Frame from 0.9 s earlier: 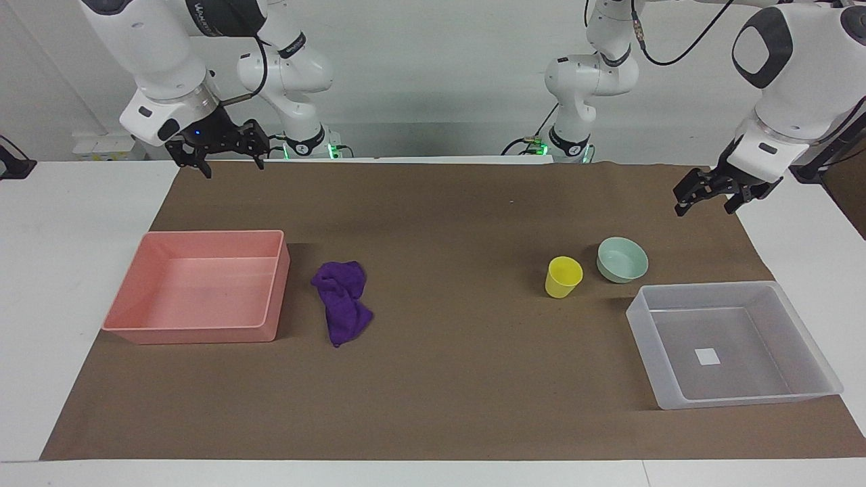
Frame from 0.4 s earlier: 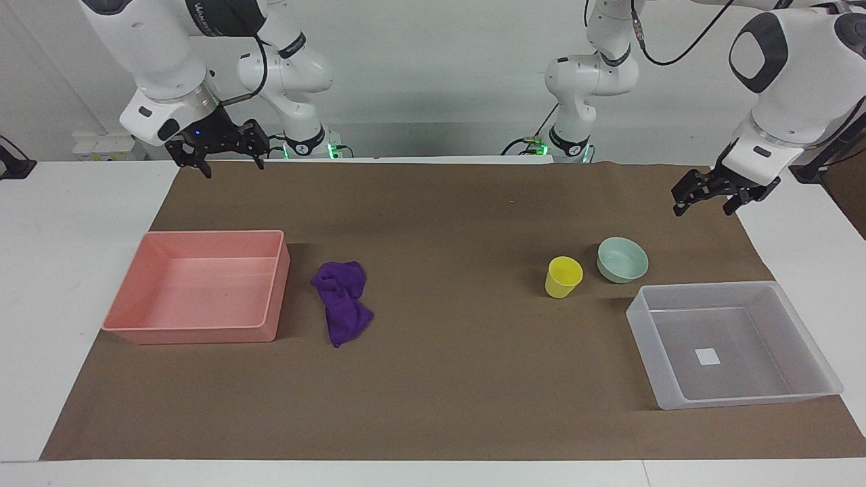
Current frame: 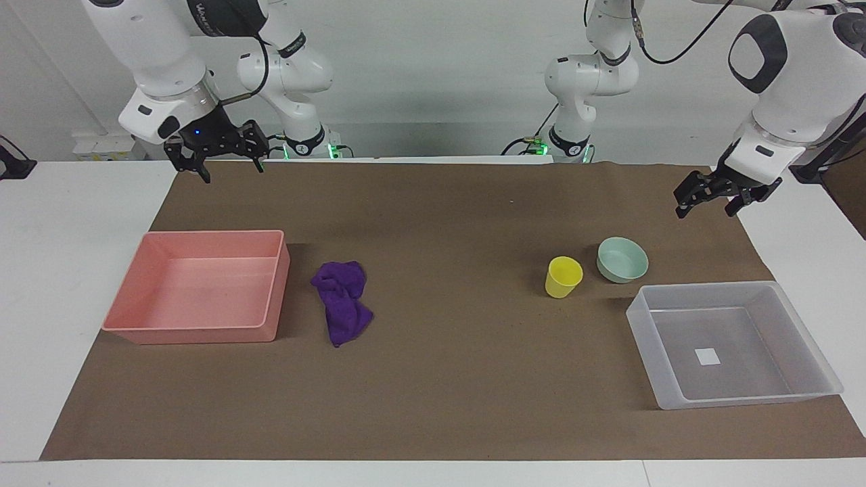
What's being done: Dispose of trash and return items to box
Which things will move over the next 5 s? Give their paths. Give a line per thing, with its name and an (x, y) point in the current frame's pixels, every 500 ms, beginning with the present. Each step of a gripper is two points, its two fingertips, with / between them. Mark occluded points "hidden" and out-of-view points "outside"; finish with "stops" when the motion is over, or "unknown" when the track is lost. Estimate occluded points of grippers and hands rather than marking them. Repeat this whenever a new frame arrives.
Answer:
purple cloth: (342, 300) (342, 300) (342, 300) (344, 302) (337, 301) (290, 278) (236, 271) (242, 285) stops
pale green bowl: (622, 258) (622, 258) (622, 258) (639, 241) (669, 248) (691, 326) (678, 330) stops
yellow cup: (563, 276) (563, 276) (563, 276) (563, 276) (563, 276) (563, 276) (563, 276) (563, 276) (563, 276) (568, 276) (637, 271)
robot's left gripper: (683, 214)/(729, 211) (644, 234)/(681, 230) (621, 255)/(643, 251) (639, 247)/(641, 246) (703, 252)/(704, 252) (709, 319)/(710, 318) (699, 325)/(717, 318) (622, 276)/(659, 269) (561, 272)/(589, 266) (577, 271)/(578, 271) (635, 256)/(636, 256)
robot's right gripper: (211, 180)/(260, 170) (286, 248)/(328, 234) (317, 296)/(352, 283) (330, 297)/(342, 292) (325, 287)/(328, 286) (281, 252)/(285, 251) (225, 245)/(229, 244) (235, 265)/(238, 265) (223, 268)/(251, 264) (221, 239)/(265, 229) (209, 196)/(256, 187)

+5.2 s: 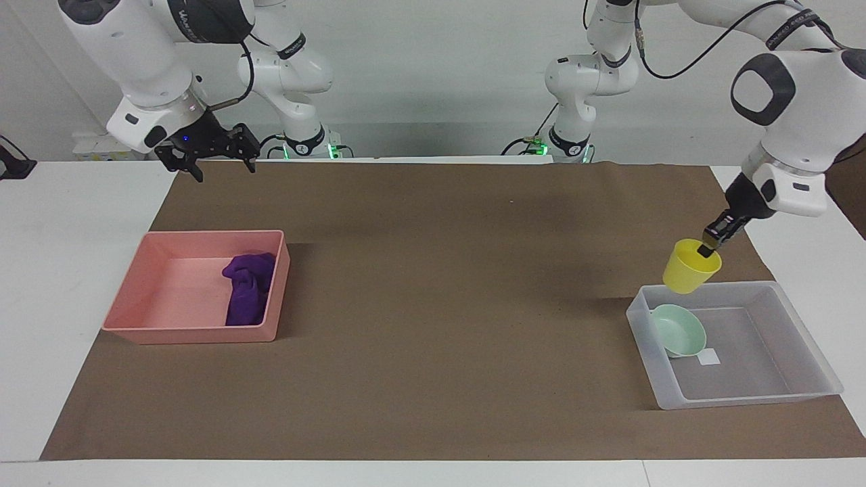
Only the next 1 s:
yellow cup: (691, 266) (685, 309) (680, 320)
robot's left gripper: (701, 252)/(701, 251) (706, 303)/(706, 302) (691, 312)/(701, 305)

